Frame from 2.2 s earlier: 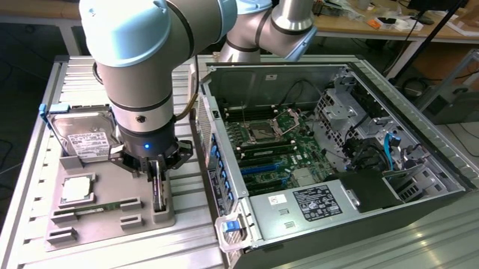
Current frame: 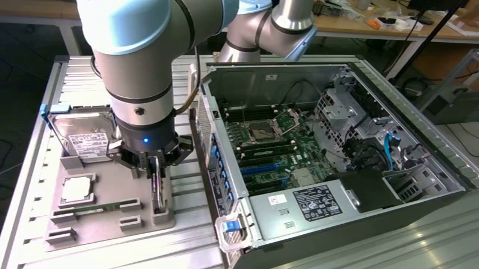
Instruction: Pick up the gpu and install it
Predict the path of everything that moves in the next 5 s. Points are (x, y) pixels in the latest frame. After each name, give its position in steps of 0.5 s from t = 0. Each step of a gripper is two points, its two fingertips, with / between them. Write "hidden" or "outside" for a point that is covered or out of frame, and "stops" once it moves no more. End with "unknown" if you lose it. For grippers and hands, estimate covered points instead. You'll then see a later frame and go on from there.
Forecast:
slim graphics card: (157, 182) (157, 181) (157, 180) (157, 179) (156, 178) (156, 176) (156, 174) stops
gripper: (162, 172)/(152, 173) (162, 172)/(152, 173) (162, 172)/(152, 173) (162, 171)/(152, 172) (162, 169)/(152, 170) (161, 167)/(151, 168) (161, 165)/(151, 165) stops

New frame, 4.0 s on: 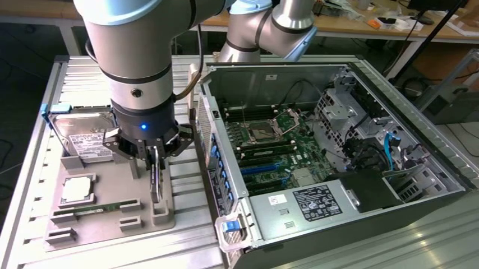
slim graphics card: (156, 173) (156, 172) (155, 171) (155, 169) (155, 167) (154, 164) (154, 161) (153, 159) (153, 157) stops
gripper: (161, 164)/(151, 165) (161, 164)/(151, 165) (161, 162)/(151, 163) (161, 160)/(150, 161) (160, 158)/(150, 159) (160, 156)/(149, 157) (159, 153)/(149, 153) (159, 150)/(148, 151) stops

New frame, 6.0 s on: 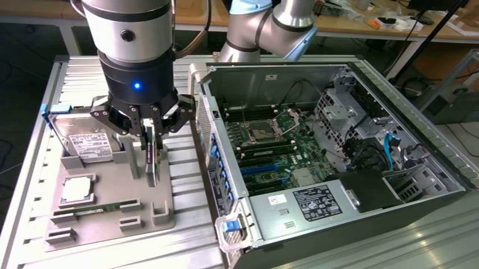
slim graphics card: (152, 152) (152, 151) (151, 150) (151, 148) (151, 147) (151, 146) (151, 146) (151, 145) (151, 144) stops
gripper: (158, 144)/(147, 145) (158, 143)/(147, 143) (158, 142)/(146, 143) (158, 141)/(146, 141) (158, 139)/(146, 140) (158, 139)/(146, 140) (158, 139)/(146, 140) (158, 139)/(146, 140) (158, 137)/(146, 138) (157, 135)/(145, 136) (157, 133)/(145, 133)

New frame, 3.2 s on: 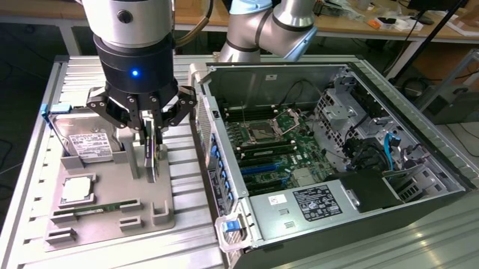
slim graphics card: (151, 146) (151, 145) (151, 143) (151, 141) (151, 140) (150, 138) (150, 136) (150, 135) stops
gripper: (158, 139)/(146, 140) (158, 138)/(146, 139) (157, 136)/(145, 137) (157, 134)/(145, 135) (157, 132)/(145, 133) (157, 131)/(145, 131) (157, 130)/(144, 130) (157, 129)/(144, 129) (156, 127)/(144, 128) stops

